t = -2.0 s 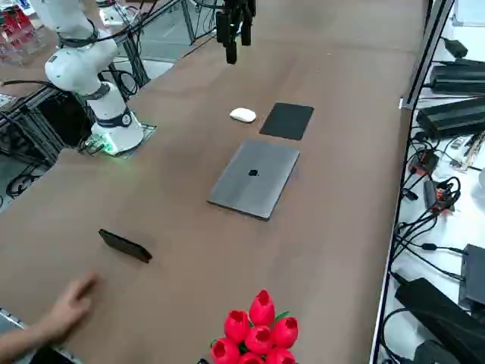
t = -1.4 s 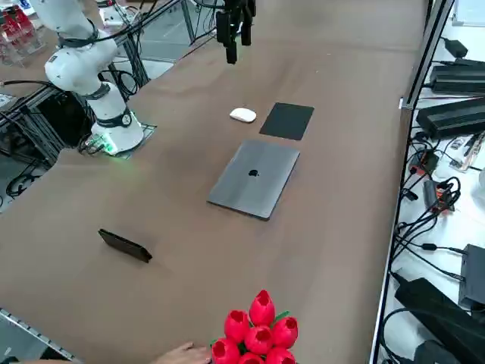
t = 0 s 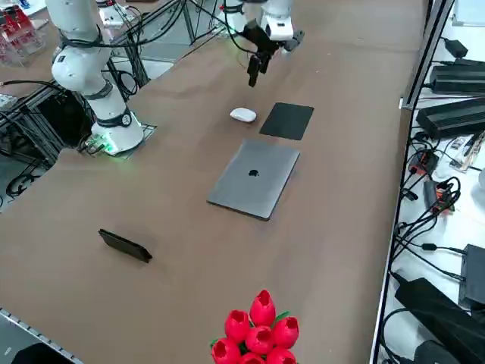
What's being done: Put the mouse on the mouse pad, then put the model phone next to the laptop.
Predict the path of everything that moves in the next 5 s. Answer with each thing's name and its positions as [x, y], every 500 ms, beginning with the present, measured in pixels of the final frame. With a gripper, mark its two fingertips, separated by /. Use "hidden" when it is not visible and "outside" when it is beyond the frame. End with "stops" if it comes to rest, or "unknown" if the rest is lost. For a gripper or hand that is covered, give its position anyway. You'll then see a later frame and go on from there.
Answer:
white computer mouse: [243, 115] [243, 115] [243, 115] [243, 115] [243, 115] [243, 115] [245, 113] [253, 113] [268, 114] [282, 115] [289, 117]
gripper: [251, 85]/[263, 73] [246, 102]/[257, 88] [237, 110]/[250, 97] [234, 116]/[247, 104] [237, 119]/[250, 107] [237, 121]/[250, 109] [238, 122]/[248, 112] [250, 112]/[260, 101] [274, 101]/[280, 90] [286, 121]/[290, 110] [287, 124]/[293, 111]

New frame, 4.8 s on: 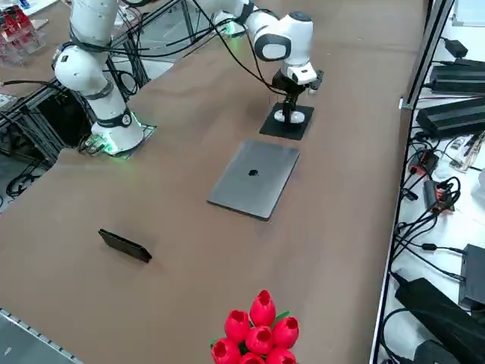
dark green model phone: [125, 246] [125, 246] [125, 246] [125, 246] [125, 246] [125, 246] [125, 246] [125, 246] [125, 246] [156, 234] [186, 223]
gripper: [287, 124]/[292, 113] [289, 124]/[296, 110] [287, 105]/[298, 91] [242, 118]/[262, 103] [166, 190]/[191, 169] [128, 232]/[152, 208] [110, 244]/[134, 220] [105, 255]/[128, 231] [115, 255]/[129, 240] [129, 249]/[132, 244] [180, 219]/[183, 214]

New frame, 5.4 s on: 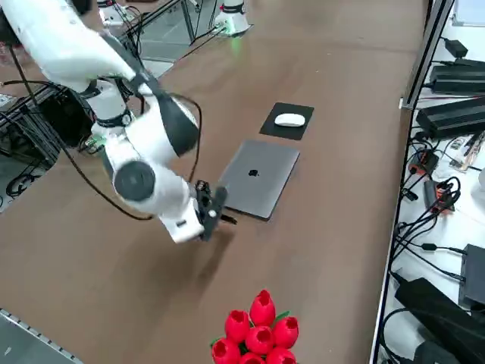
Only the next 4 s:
dark green model phone: [209, 214] [216, 221] [220, 220] [224, 217] [224, 224] [223, 227] stops
gripper: [205, 216]/[208, 211] [214, 223]/[216, 218] [219, 219]/[221, 214] [222, 217]/[224, 212] [220, 226]/[225, 210] [200, 253]/[211, 221] [209, 197]/[225, 166] [243, 124]/[253, 100] [251, 95]/[261, 76]

